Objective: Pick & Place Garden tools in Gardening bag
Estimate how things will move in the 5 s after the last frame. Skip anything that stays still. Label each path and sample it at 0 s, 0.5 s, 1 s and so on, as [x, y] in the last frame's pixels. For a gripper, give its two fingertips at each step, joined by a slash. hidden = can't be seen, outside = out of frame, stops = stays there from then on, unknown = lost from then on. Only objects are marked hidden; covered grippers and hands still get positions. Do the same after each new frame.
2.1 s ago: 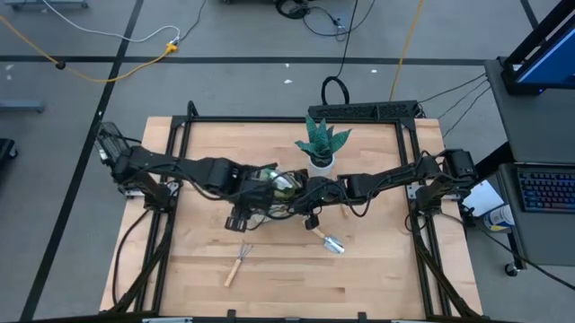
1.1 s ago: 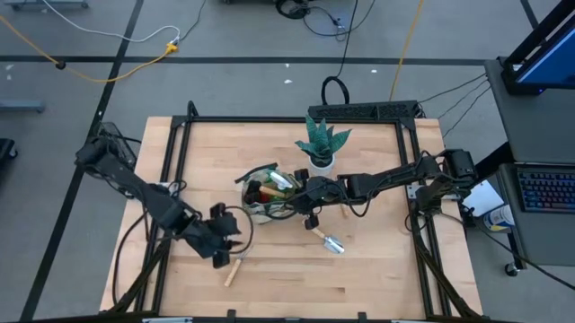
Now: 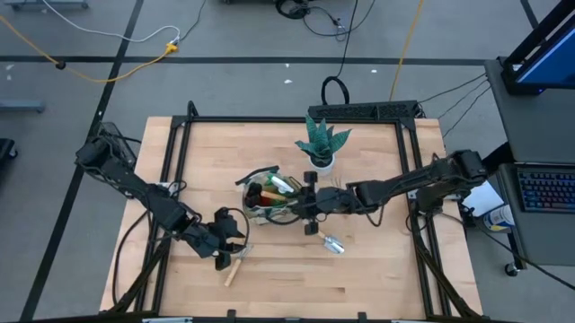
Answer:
trowel with wooden handle: [323, 237] [323, 237] [323, 237] [323, 236] [323, 236] [323, 235] [318, 231] [309, 212] [301, 210] [292, 208] [284, 205]
robot's left gripper: [246, 238]/[246, 247] [246, 237]/[246, 246] [246, 237]/[247, 247] [247, 238]/[248, 247] [251, 237]/[251, 246] [252, 236]/[252, 245] [256, 232]/[256, 242] [262, 203]/[263, 212] [260, 208]/[260, 217] [257, 212]/[257, 213] [258, 211]/[258, 212]
robot's right gripper: [286, 205]/[286, 198] [320, 204]/[322, 198] [325, 216]/[327, 211] [315, 230]/[317, 221] [313, 234]/[315, 226] [316, 230]/[317, 227] [307, 233]/[307, 230] [296, 211]/[296, 207] [277, 192]/[278, 188] [271, 189]/[272, 186] [271, 195]/[274, 188]

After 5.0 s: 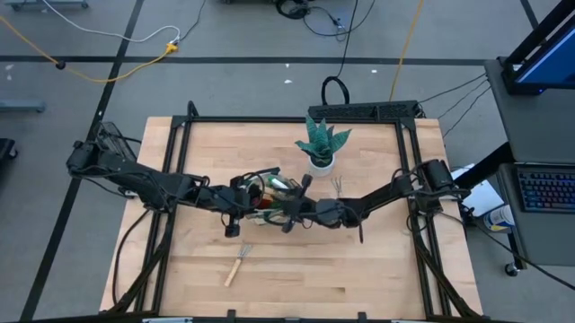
robot's left gripper: [258, 211]/[258, 212] [258, 210]/[258, 211] [260, 207]/[260, 207] [261, 203]/[261, 204] [259, 206]/[259, 206] [259, 205]/[259, 207] [259, 207]/[259, 215] [254, 200]/[254, 212] [251, 193]/[252, 206] stops
robot's right gripper: [271, 195]/[274, 188] [271, 195]/[275, 185] [265, 191]/[267, 183] [268, 199]/[268, 191] [270, 195]/[270, 186] [282, 197]/[284, 185] [297, 206]/[299, 194] [309, 202]/[313, 191] [332, 198]/[339, 191] [340, 200]/[348, 195] [344, 199]/[347, 197]

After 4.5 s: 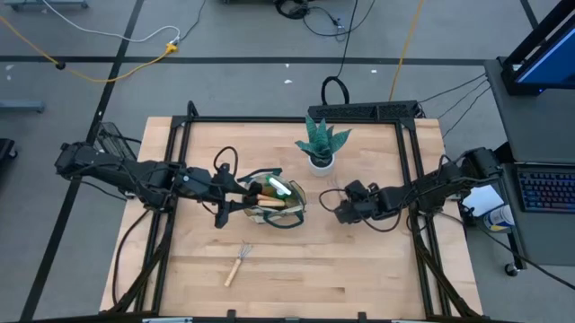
hand fork with wooden handle: [341, 197] [343, 197] [334, 187] [309, 167] [291, 167] [290, 167] [289, 172] stops
robot's left gripper: [251, 193]/[252, 206] [252, 193]/[251, 206] [251, 193]/[251, 206] [249, 183]/[251, 195] [250, 174]/[255, 184] [249, 161]/[255, 171] [255, 167]/[260, 176] [260, 170]/[261, 171] [259, 171]/[260, 176] [260, 175]/[262, 183] [267, 173]/[267, 174]
robot's right gripper: [340, 200]/[348, 195] [344, 199]/[347, 197] [330, 190]/[332, 187] [310, 168]/[310, 166] [295, 165]/[295, 164] [295, 163]/[294, 162] [294, 168]/[292, 168] [290, 165]/[289, 165] [289, 169]/[287, 169] [289, 169]/[288, 168] [283, 169]/[283, 168]

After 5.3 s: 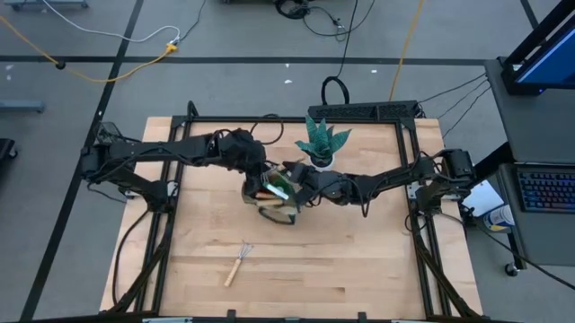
canvas gardening bag: [272, 192] [270, 184] stops
trowel with wooden handle: [277, 203] [276, 194] [275, 192] [275, 191] stops
hand fork with wooden handle: [284, 168] [284, 167] [282, 166] [281, 167] [280, 168] [280, 169] [279, 171] [276, 172] stops
robot's left gripper: [269, 169]/[269, 169] [265, 162]/[265, 163] [265, 162]/[265, 162] [264, 162]/[264, 162] [265, 161]/[266, 162] [266, 161]/[266, 161] [266, 161]/[266, 161] [266, 161]/[266, 161] [266, 160]/[266, 162] [265, 159]/[266, 162] [252, 175]/[253, 177]
robot's right gripper: [285, 164]/[284, 163] [289, 162]/[287, 162] [288, 157]/[283, 154] [294, 148]/[293, 142] [291, 159]/[290, 158] [289, 162]/[289, 161] [286, 167]/[286, 167] [289, 169]/[289, 169] [290, 160]/[290, 160] [289, 163]/[290, 157] [282, 190]/[283, 179]

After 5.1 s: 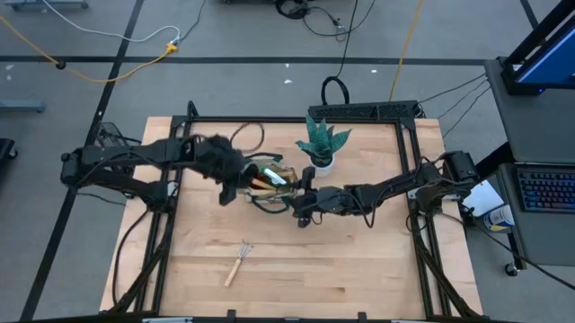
robot's left gripper: [250, 183]/[250, 185] [234, 219]/[235, 221] [227, 231]/[228, 233] [230, 231]/[231, 233] [229, 234]/[229, 237] [230, 238]/[230, 241] [231, 236]/[232, 239] [235, 232]/[236, 235] [243, 244]/[243, 246] [239, 250]/[239, 252] [242, 241]/[242, 243]
robot's right gripper: [281, 195]/[282, 185] [281, 201]/[282, 191] [281, 201]/[282, 191] [282, 201]/[282, 191] [280, 206]/[281, 195] [280, 216]/[279, 205] stops

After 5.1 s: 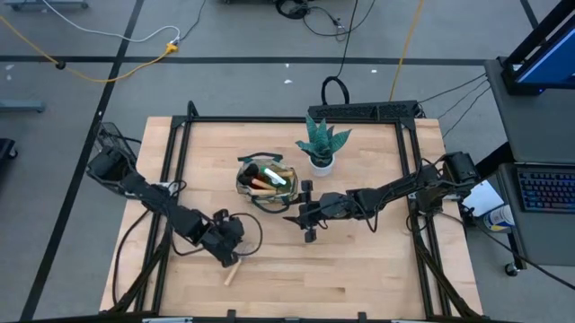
hand rake with wooden handle: [237, 265] [237, 264] [237, 262] [237, 262] [237, 262] [237, 262] [237, 262] [237, 262] [237, 260] [238, 247] [242, 227]
robot's left gripper: [241, 239]/[242, 242] [243, 240]/[243, 243] [245, 240]/[245, 243] [247, 244]/[247, 247] [251, 250]/[251, 252] [249, 250]/[248, 259] [233, 255]/[235, 265] [235, 259]/[239, 267] [236, 259]/[238, 264] [241, 253]/[242, 256] [250, 222]/[251, 224]

